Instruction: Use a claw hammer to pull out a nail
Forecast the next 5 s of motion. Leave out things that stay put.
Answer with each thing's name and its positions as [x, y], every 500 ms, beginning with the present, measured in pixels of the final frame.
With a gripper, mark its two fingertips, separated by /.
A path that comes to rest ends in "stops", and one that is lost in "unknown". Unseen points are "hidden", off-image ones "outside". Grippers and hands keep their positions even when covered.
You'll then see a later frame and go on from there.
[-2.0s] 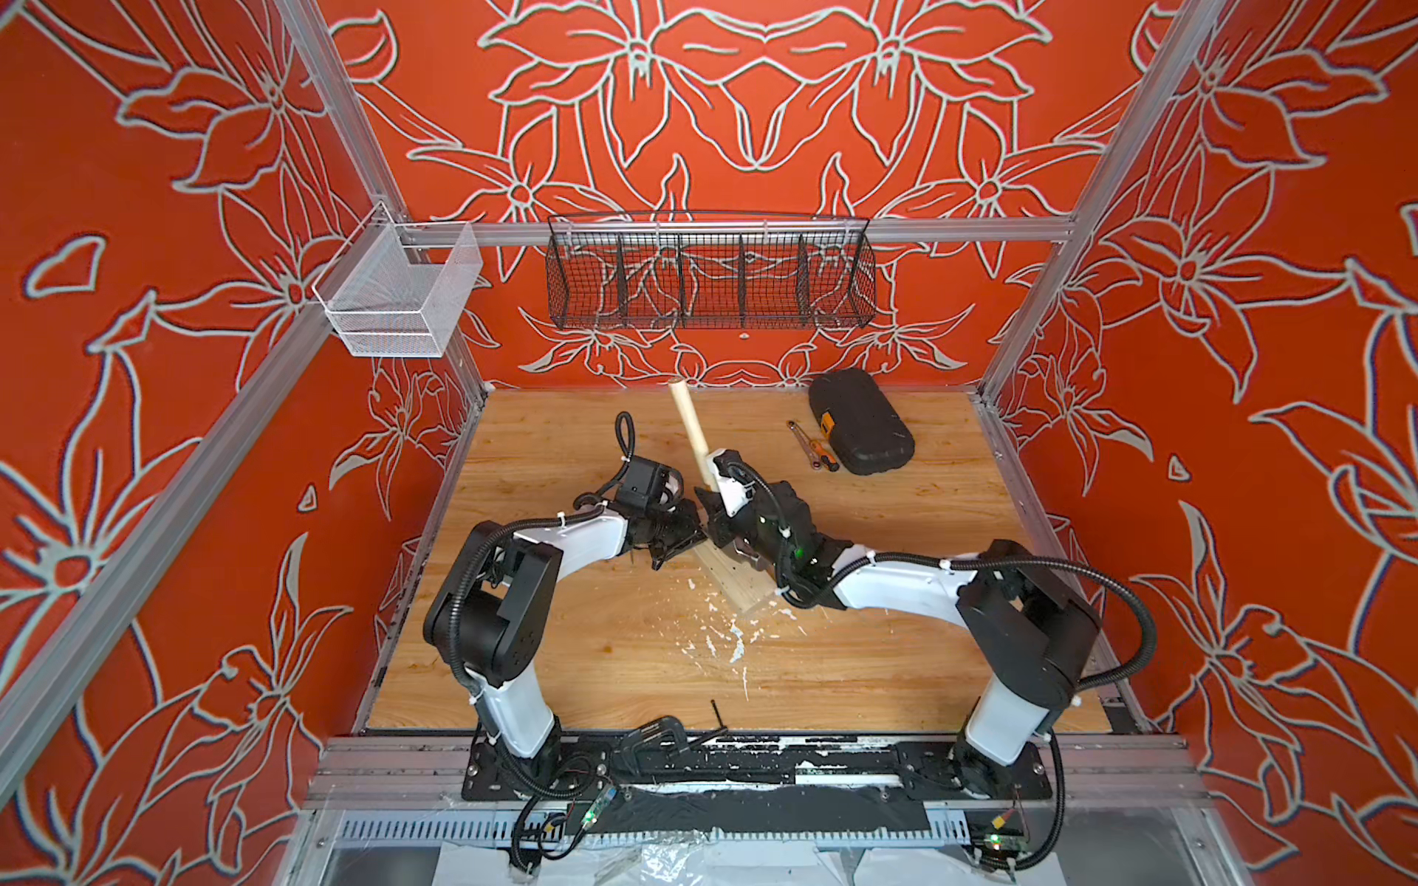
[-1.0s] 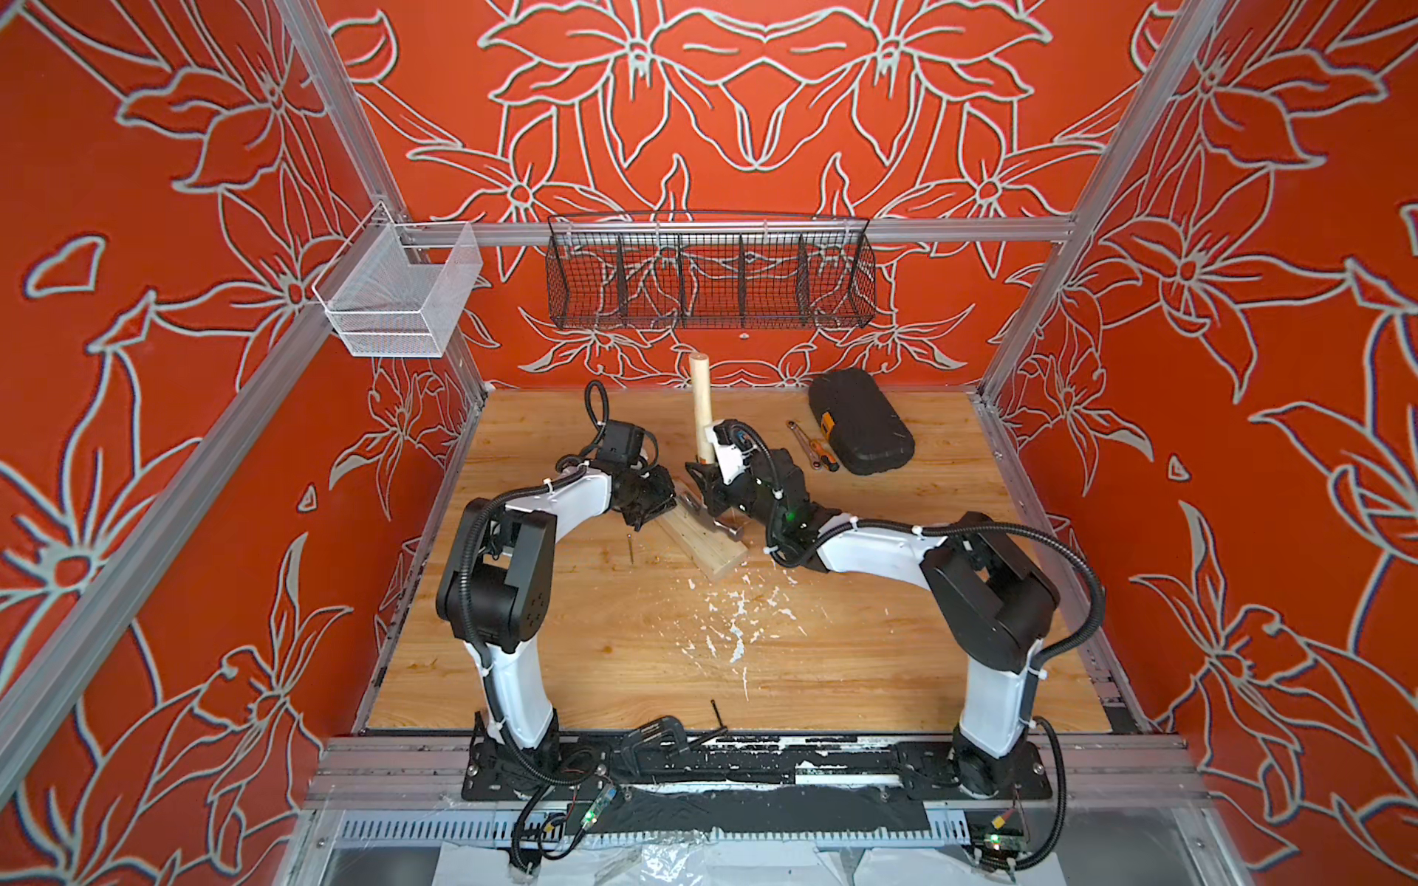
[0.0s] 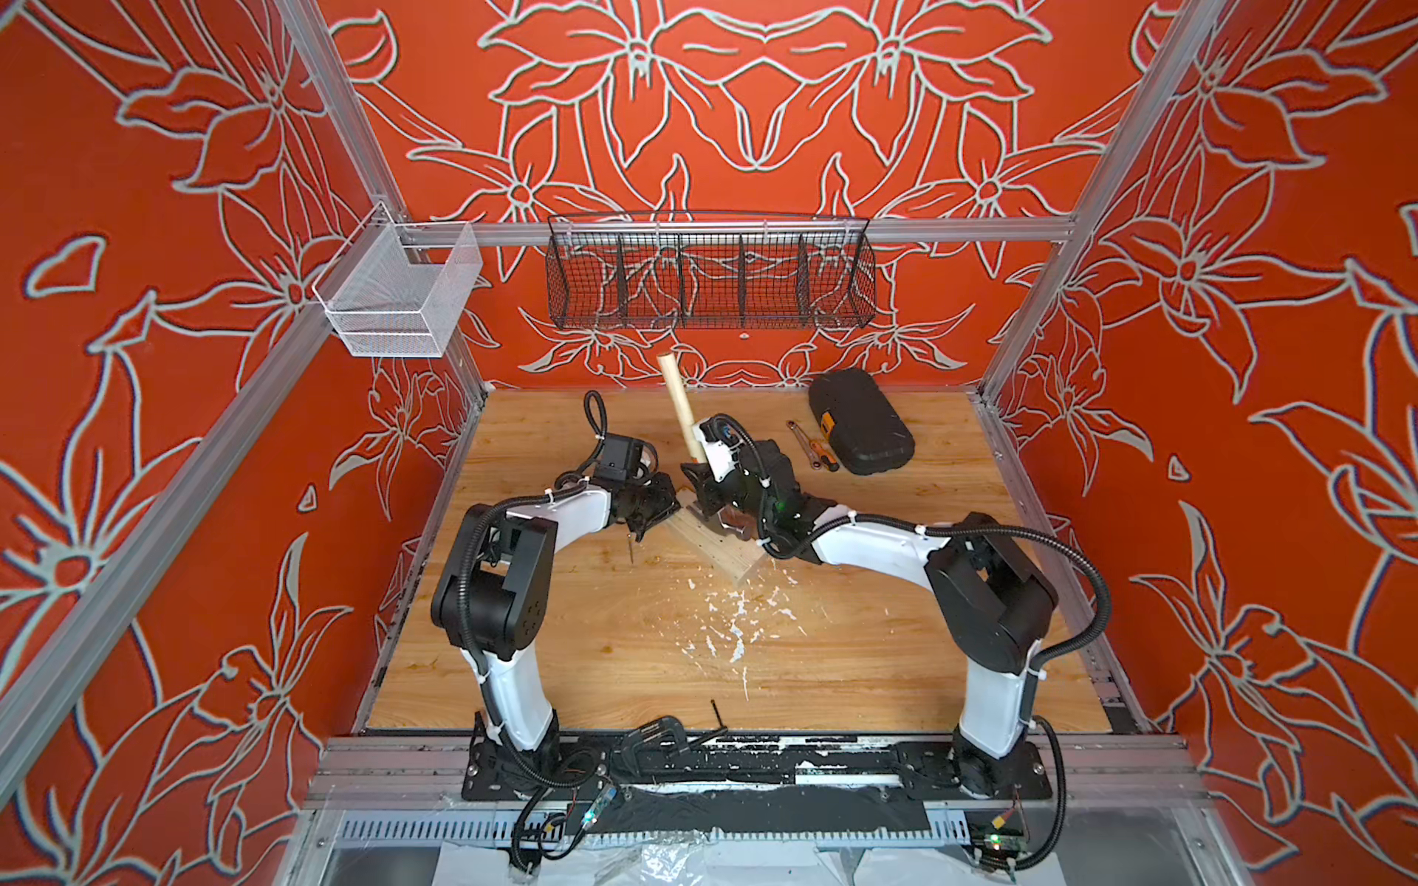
claw hammer with wooden handle: [698, 452] [674, 467] [685, 472] [698, 478] [683, 470] [680, 459] [697, 451] [708, 478] stops
light wooden block: [709, 536] [702, 560] [696, 563] [713, 576] [707, 572] [705, 559] [696, 524] stops
left gripper: [669, 516]/[680, 501] [674, 525]/[694, 514] [674, 527]/[696, 516] [676, 543]/[691, 529] [672, 547]/[687, 534] [674, 546]/[687, 533] [688, 563]/[699, 552] [676, 538]/[687, 527] [662, 519]/[672, 508] [656, 508]/[667, 496] [659, 509]/[670, 496]

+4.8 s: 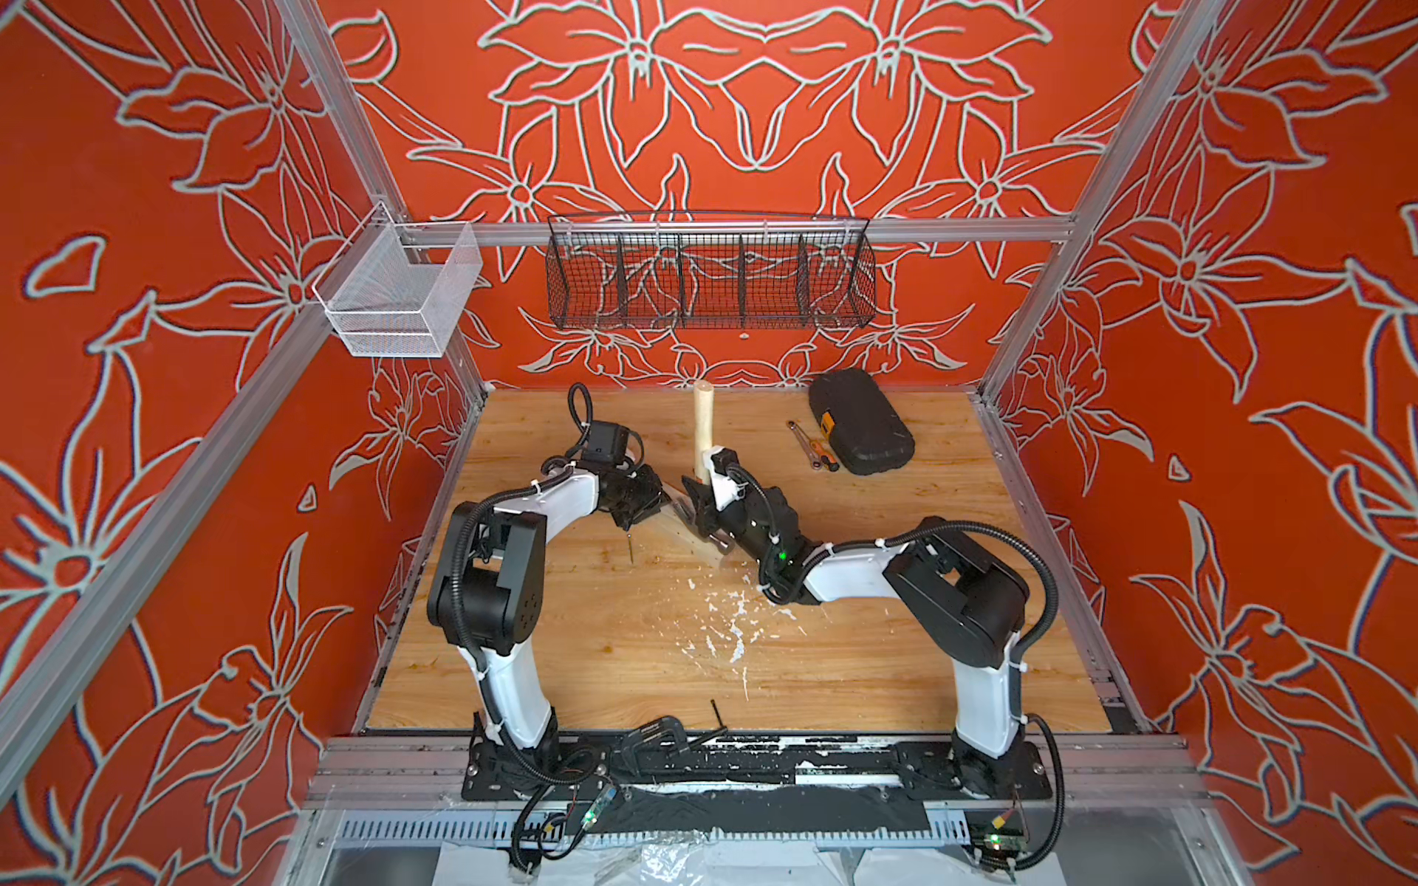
claw hammer with wooden handle: [705, 472] [708, 481] [697, 473] [703, 472] [698, 467] [690, 461] [684, 453] [684, 439] [695, 428] [714, 419] [733, 436]
thin metal nail: hidden hidden hidden hidden hidden hidden hidden hidden hidden [691, 476] [715, 505]
left gripper: [658, 509]/[669, 496] [660, 509]/[671, 496] [659, 509]/[670, 496] [663, 506]/[674, 493] [658, 510]/[669, 497] [656, 513]/[667, 499] [656, 514]/[667, 501] [657, 514]/[668, 501] [657, 517]/[668, 504] [655, 522]/[664, 508] [683, 534]/[689, 523]
right gripper: [685, 487]/[705, 478] [688, 495]/[708, 486] [680, 487]/[699, 478] [684, 485]/[703, 476] [678, 482]/[698, 473] [672, 476]/[691, 467] [667, 468]/[686, 460] [664, 454]/[685, 446] [673, 443]/[695, 435] [692, 436]/[714, 429] [712, 458]/[734, 450]

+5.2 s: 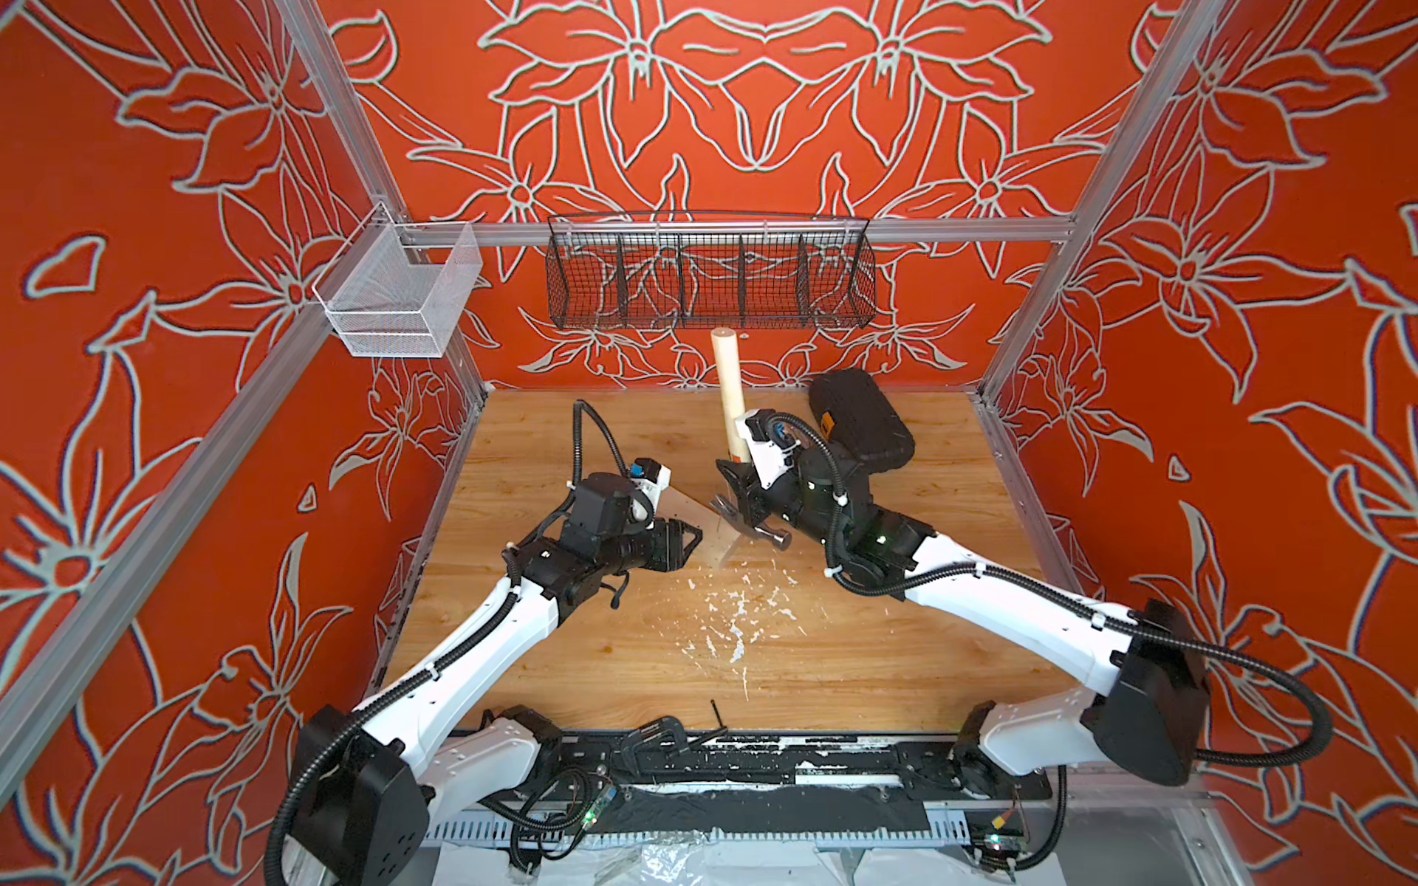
claw hammer with wooden handle: [738, 445] [740, 454] [738, 456] [740, 452] [742, 450] [744, 452] [769, 461] [779, 467] [777, 476] [766, 489] [749, 500]
thin metal nail: [722, 518] [726, 530] [724, 534] [724, 532] [724, 529] hidden hidden hidden [612, 565] stops
left gripper: [698, 540]/[702, 532] [719, 552]/[723, 543] [727, 554]/[729, 545] [727, 547]/[729, 540] [724, 540]/[727, 534] [696, 532]/[698, 525] [642, 521]/[645, 514] [611, 562]/[616, 560] [602, 571]/[617, 567] [633, 556]/[647, 543] [675, 524]/[684, 506]
right gripper: [718, 470]/[740, 461] [720, 481]/[742, 472] [718, 485]/[740, 474] [718, 481]/[742, 472] [720, 478]/[744, 470] [722, 478]/[747, 470] [747, 483]/[771, 474] [755, 485]/[779, 478] [754, 497]/[778, 489] [745, 512]/[768, 502] [730, 527]/[753, 515]

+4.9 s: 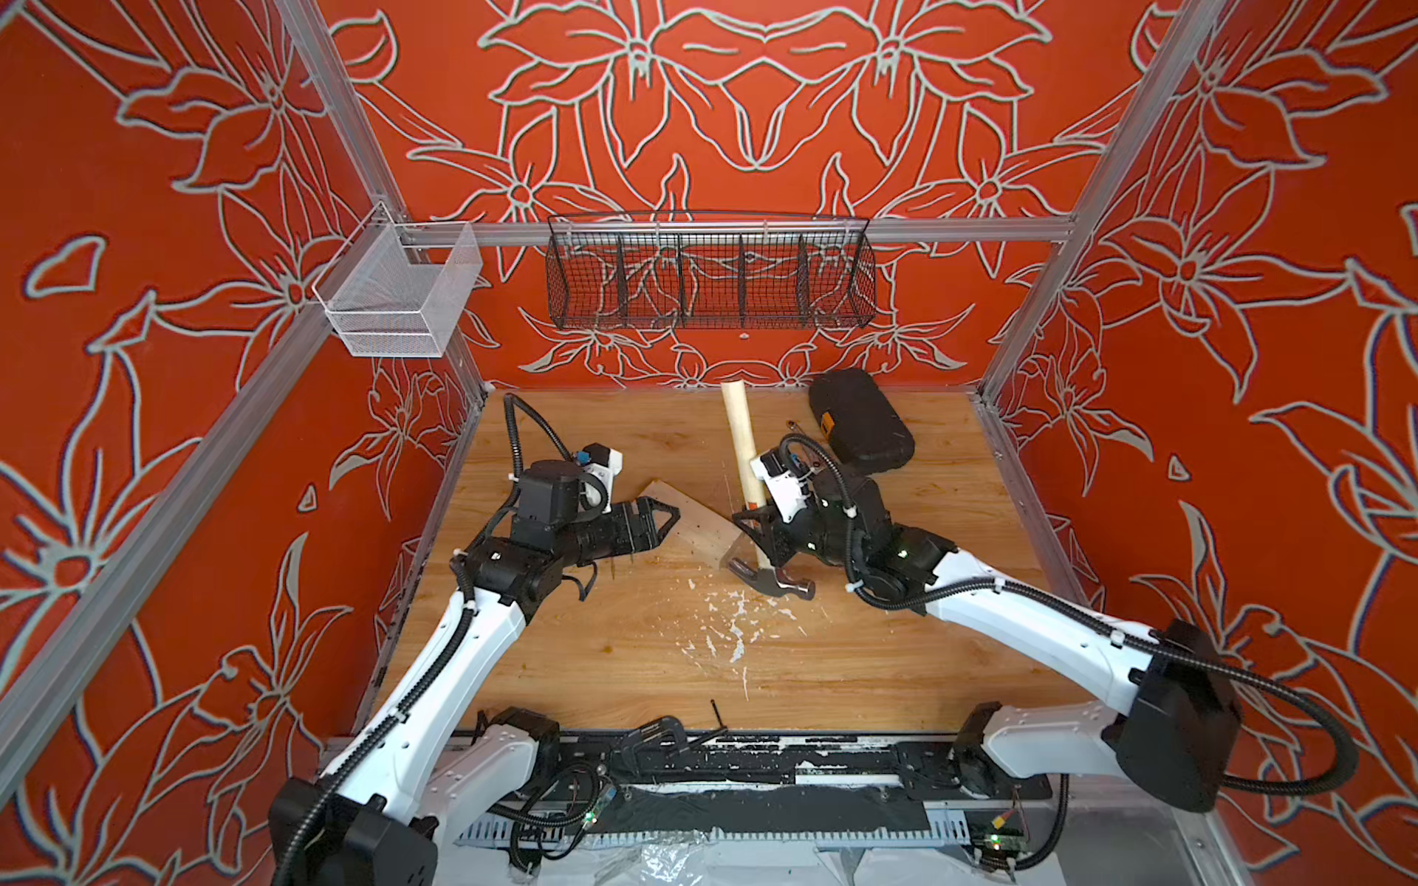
claw hammer with wooden handle: [753, 496] [734, 514] [718, 528] [709, 533] [704, 531] [704, 525] [703, 521] [675, 514] [654, 531] [649, 569] [652, 574]
left gripper: [669, 527]/[678, 509] [699, 510]/[708, 490] [707, 490]/[717, 470] [704, 481]/[715, 461] [700, 474]/[711, 455] [694, 468]/[705, 452] [687, 469]/[698, 454] [658, 488]/[669, 471] [636, 513]/[646, 495] [636, 547]/[647, 529] [637, 551]/[648, 533]
right gripper: [733, 523]/[758, 512] [716, 542]/[735, 529] [698, 560]/[718, 547] [691, 568]/[709, 553] [687, 567]/[704, 551] [682, 554]/[702, 539] [680, 543]/[700, 527] [674, 543]/[696, 515] [683, 523]/[709, 498] [709, 494]/[734, 476] [711, 489]/[737, 471]

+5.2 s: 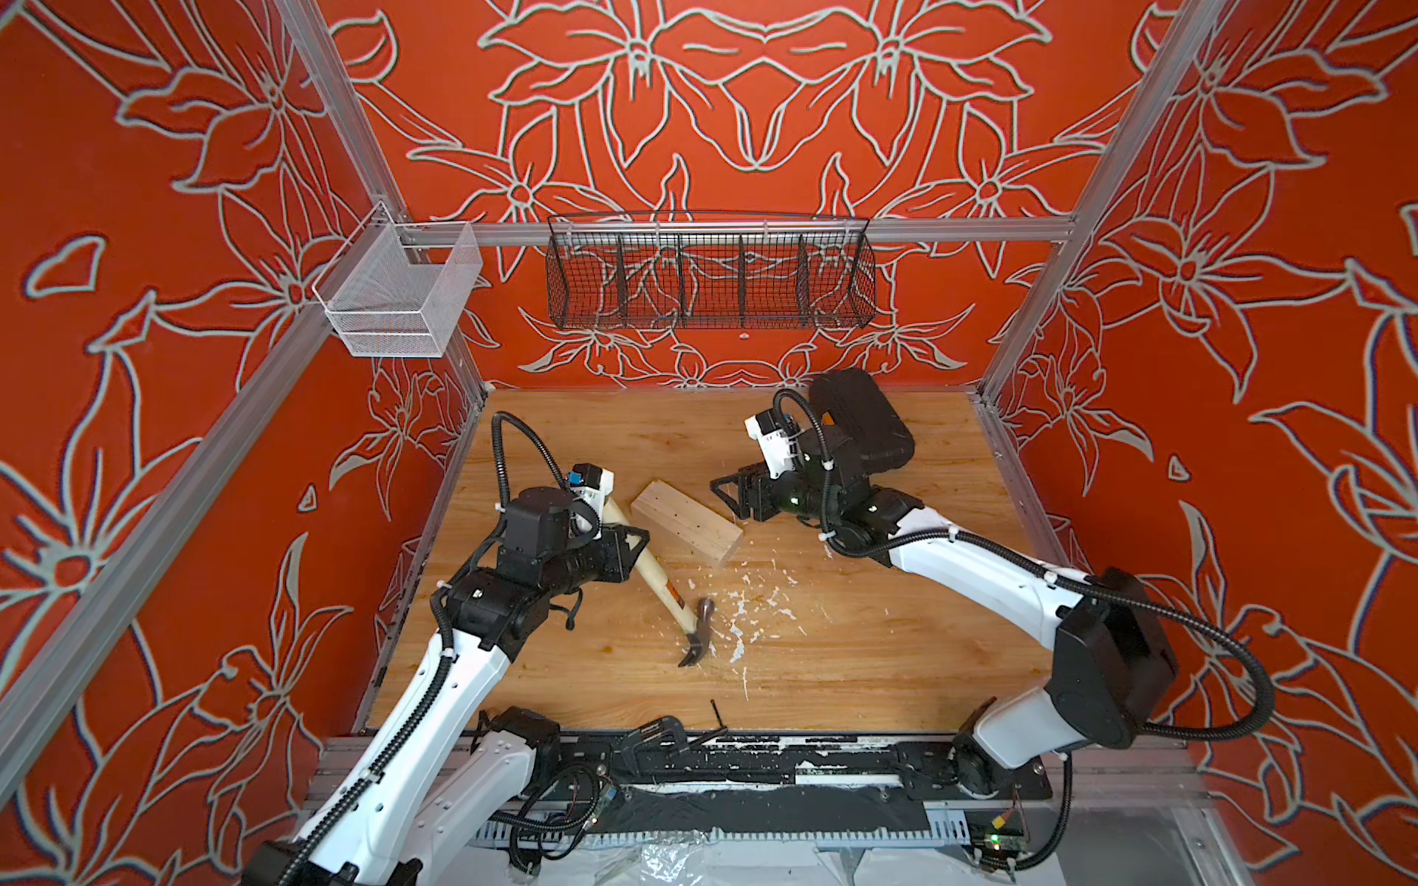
claw hammer with wooden handle: [654, 576] [665, 578] [667, 579] [662, 577] [663, 586] [666, 606] [667, 618] stops
left gripper: [638, 552]/[649, 534] [640, 561]/[651, 541] [634, 569]/[645, 547] [626, 572]/[634, 551] [618, 585]/[624, 565] [613, 608]/[618, 589] [613, 621]/[617, 598] [638, 571]/[637, 543] [650, 494]/[642, 464] [619, 503]/[612, 474] [609, 533]/[603, 504]
right gripper: [711, 487]/[738, 470] [713, 491]/[740, 473] [713, 492]/[740, 474] [713, 492]/[740, 474] [713, 492]/[740, 474] [713, 492]/[740, 474] [713, 492]/[740, 474] [741, 482]/[764, 466] [828, 476]/[842, 459] [898, 502]/[906, 478] [898, 525]/[904, 500]

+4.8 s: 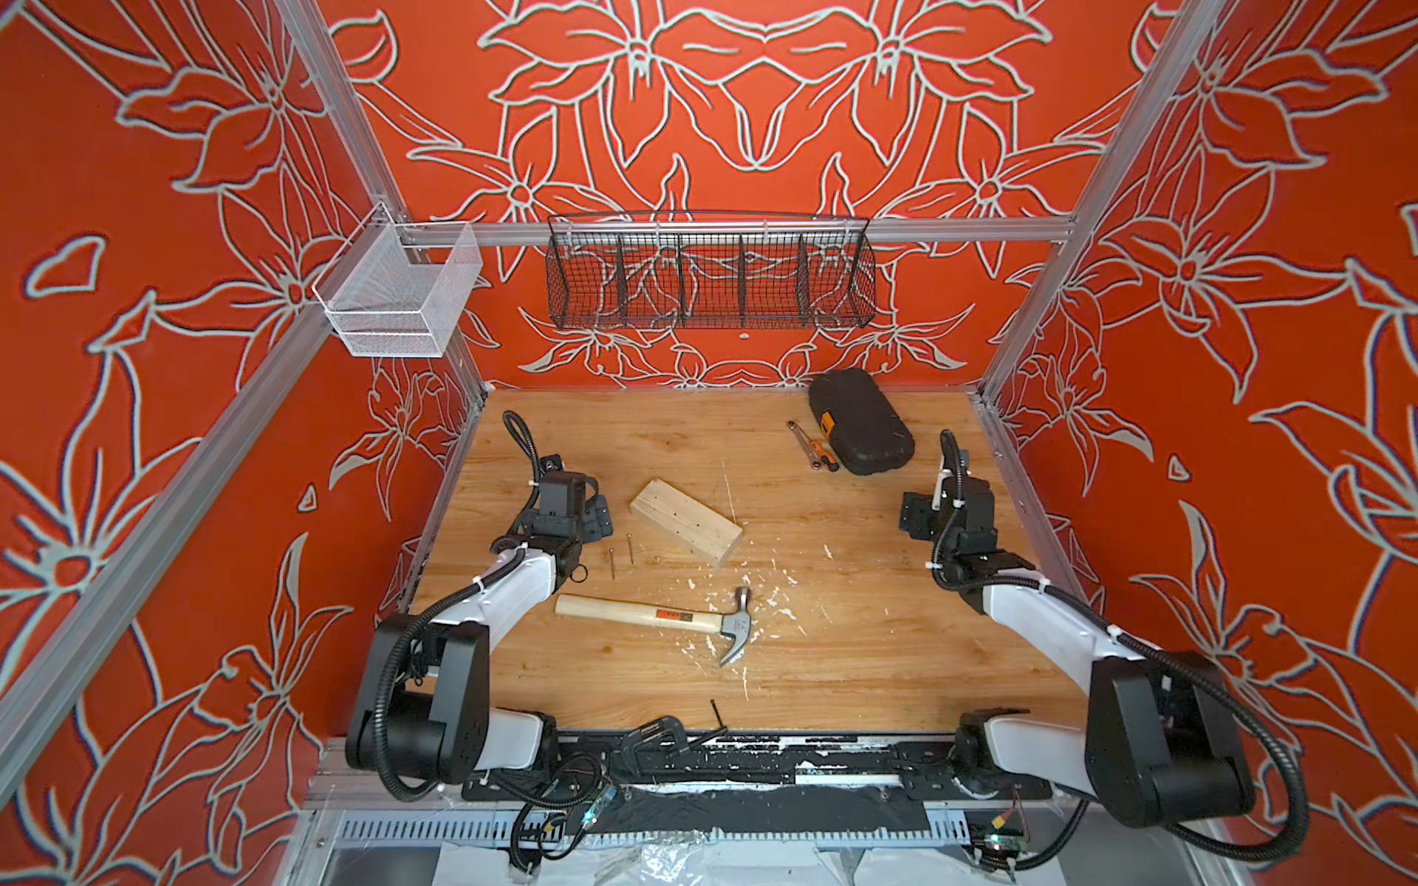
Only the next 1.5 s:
left gripper: [609, 529]/[603, 501] [608, 539]/[603, 509] [606, 549]/[603, 518] [605, 558]/[603, 527]
right gripper: [900, 521]/[906, 496] [895, 531]/[901, 505] [891, 541]/[896, 514] [886, 552]/[891, 523]

